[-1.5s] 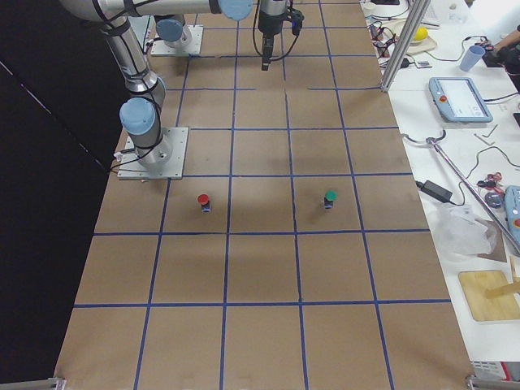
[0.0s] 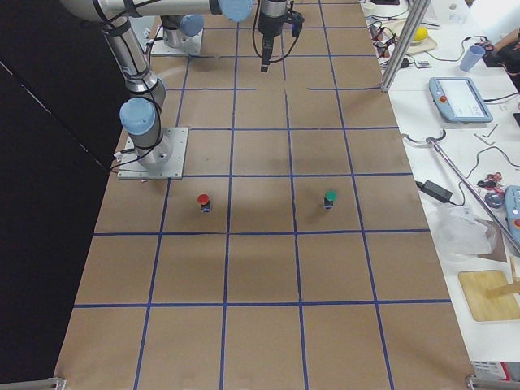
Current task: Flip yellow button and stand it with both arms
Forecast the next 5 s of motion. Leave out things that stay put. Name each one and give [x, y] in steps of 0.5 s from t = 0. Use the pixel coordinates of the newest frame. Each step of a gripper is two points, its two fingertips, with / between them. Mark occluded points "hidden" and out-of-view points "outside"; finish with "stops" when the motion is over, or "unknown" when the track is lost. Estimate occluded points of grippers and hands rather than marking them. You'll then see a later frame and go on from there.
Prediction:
robot's left gripper: [263, 1]/[265, 8] [263, 6]/[265, 13] [265, 7]/[265, 11] [272, 3]/[272, 6] [276, 4]/[276, 6] [267, 7]/[267, 5] outside outside stops
robot's right gripper: [265, 56]/[264, 71] [266, 57]/[264, 73] [266, 57]/[264, 73] [267, 58]/[265, 73] [268, 58]/[266, 74] [273, 56]/[266, 71] [280, 34]/[265, 50] [293, 15]/[271, 27] outside/[269, 7] outside/[263, 5] outside/[256, 4]

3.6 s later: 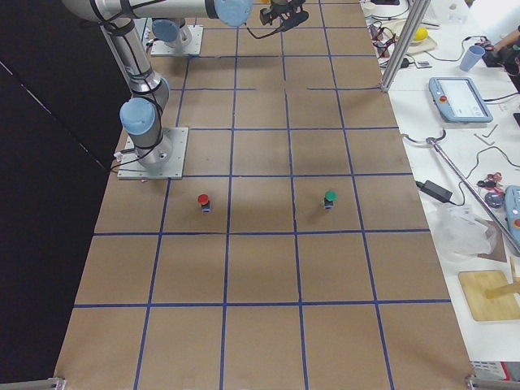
robot's left gripper: outside outside outside outside outside outside outside outside outside outside [259, 3]/outside
robot's right gripper: [294, 12]/[271, 24] outside/[268, 6] outside/[262, 5] outside/[255, 4] outside outside outside outside outside outside [272, 34]/[262, 40]

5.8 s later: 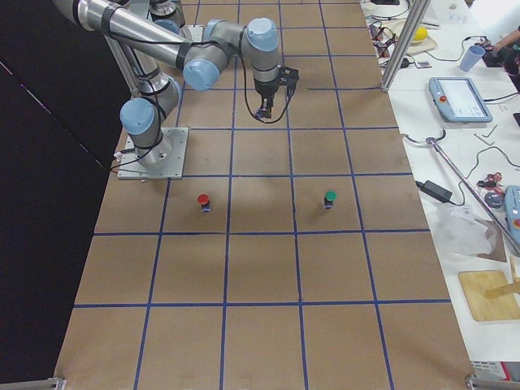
yellow push button: [261, 112] [269, 144] [278, 176] [278, 186] [277, 192] [274, 195] [270, 196] [266, 197] stops
robot's left gripper: outside outside outside outside outside outside outside outside/[274, 1] outside/[279, 5] outside outside
robot's right gripper: [271, 109]/[269, 118] [277, 138]/[278, 147] [284, 168]/[288, 176] [290, 187]/[294, 195] [285, 187]/[288, 194] [279, 190]/[282, 198] [275, 191]/[278, 199] [274, 191]/[276, 200] [270, 187]/[275, 205] [270, 183]/[272, 203] [279, 161]/[277, 183]

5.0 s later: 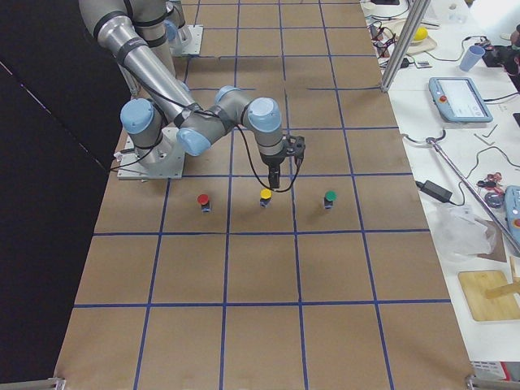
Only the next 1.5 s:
robot's right gripper: [278, 164]/[276, 187] [281, 111]/[277, 130] [266, 65]/[264, 82] [254, 53]/[252, 69]

